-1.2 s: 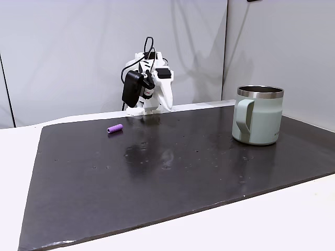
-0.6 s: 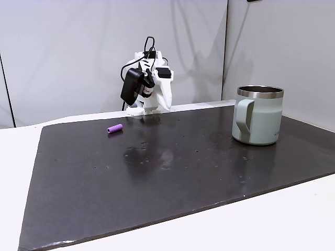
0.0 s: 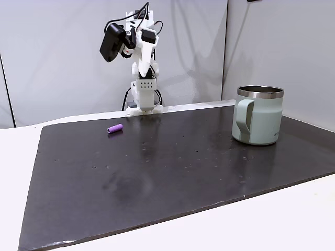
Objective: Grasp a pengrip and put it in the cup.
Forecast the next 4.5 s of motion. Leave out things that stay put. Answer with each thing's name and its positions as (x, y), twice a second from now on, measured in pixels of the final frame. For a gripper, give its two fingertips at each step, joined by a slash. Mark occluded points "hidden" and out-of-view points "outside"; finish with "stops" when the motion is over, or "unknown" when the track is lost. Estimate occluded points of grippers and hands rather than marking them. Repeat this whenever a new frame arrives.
purple pen grip: (115, 129) (115, 129) (115, 129) (115, 129) (114, 128) (128, 119) (166, 97) (203, 75) (241, 72) (258, 86)
white robot gripper: (144, 77)/(142, 75) (119, 78)/(114, 81) (116, 110)/(108, 109) (115, 129)/(107, 125) (114, 130)/(108, 126) (128, 121)/(124, 118) (166, 99)/(162, 97) (203, 77)/(199, 76) (242, 74)/(237, 73) (268, 69)/(253, 77)

